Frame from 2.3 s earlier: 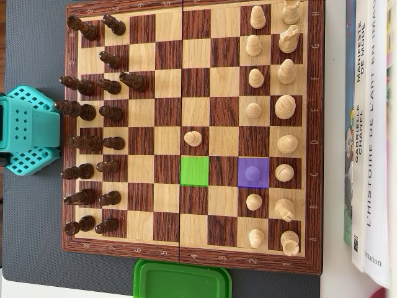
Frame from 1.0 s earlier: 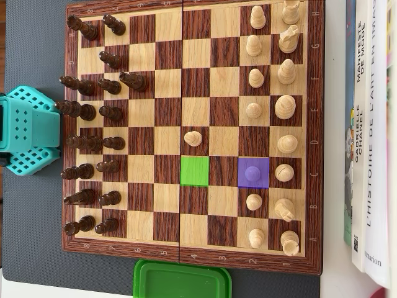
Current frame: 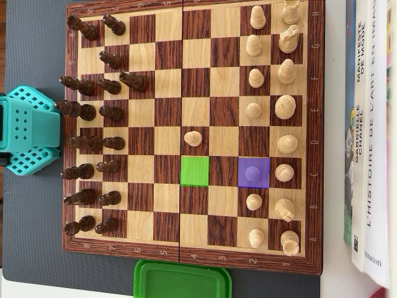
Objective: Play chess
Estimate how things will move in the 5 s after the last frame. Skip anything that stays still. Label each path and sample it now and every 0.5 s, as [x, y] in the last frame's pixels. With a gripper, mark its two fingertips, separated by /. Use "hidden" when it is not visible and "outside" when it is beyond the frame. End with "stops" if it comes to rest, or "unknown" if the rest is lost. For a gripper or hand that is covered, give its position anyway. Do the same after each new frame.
gripper: outside outside outside outside [115, 105]/[112, 130] [146, 128]/[147, 148] [208, 150]/[209, 168] [234, 157]/[234, 167] [253, 170]/[253, 181] stops

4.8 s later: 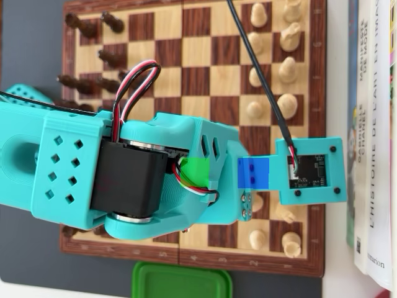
gripper: [253, 170]/[253, 181] [252, 163]/[253, 174] [252, 162]/[253, 169] [252, 162]/[252, 165] [239, 161]/[239, 165] [197, 168]/[196, 172] [184, 168]/[184, 172] [188, 165]/[188, 168] [187, 165]/[187, 168] [187, 165]/[187, 169] [188, 159]/[189, 172]

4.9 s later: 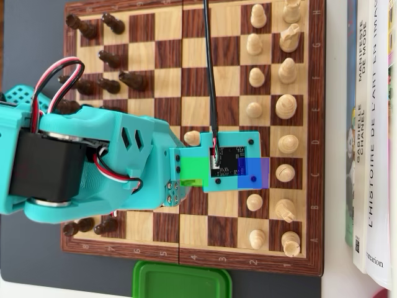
gripper: [188, 160]/[189, 172] [189, 160]/[190, 172] [191, 163]/[191, 177] [180, 158]/[179, 174] [175, 114]/[172, 136] [19, 52]/[15, 84] outside outside outside outside outside

